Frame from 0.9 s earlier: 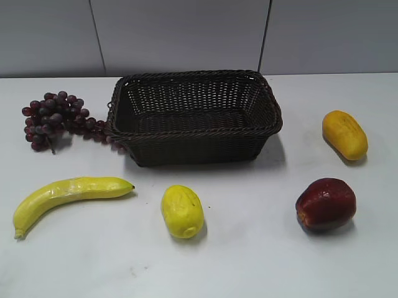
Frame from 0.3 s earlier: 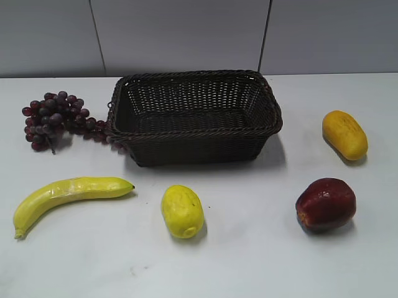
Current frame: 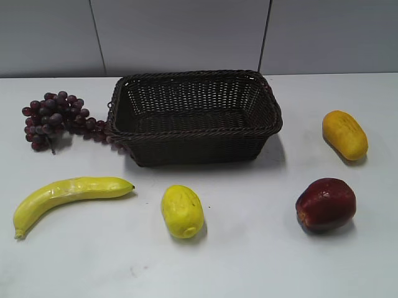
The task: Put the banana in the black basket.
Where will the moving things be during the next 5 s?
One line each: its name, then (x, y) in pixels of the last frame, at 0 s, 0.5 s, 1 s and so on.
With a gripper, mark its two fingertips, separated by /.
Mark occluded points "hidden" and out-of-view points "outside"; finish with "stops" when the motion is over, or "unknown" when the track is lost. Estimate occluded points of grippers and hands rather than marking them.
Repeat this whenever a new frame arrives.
yellow banana: (67, 197) (67, 197) (67, 197) (67, 197) (67, 197) (67, 197) (67, 197) (64, 195) (34, 174) (58, 122) (101, 61)
robot's left gripper: outside outside outside outside outside/(4, 217) (39, 177)/(51, 205) (60, 179)/(69, 203) (63, 192)/(67, 204) (24, 171)/(27, 187) (11, 119)/(9, 138) (99, 54)/(100, 71)

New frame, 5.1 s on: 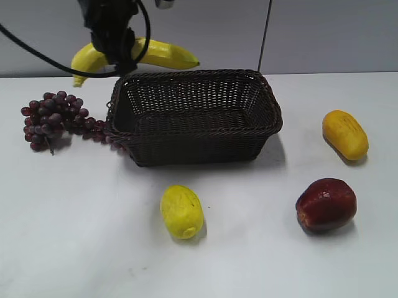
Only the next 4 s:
yellow banana: (129, 56) (174, 82) (190, 92) (191, 108) (192, 119) stops
robot's left gripper: (124, 50)/(125, 66) (171, 80)/(173, 94) (188, 90)/(189, 104) (182, 99)/(184, 125) (140, 30)/(154, 58) outside/(47, 9) outside/(1, 60) outside outside

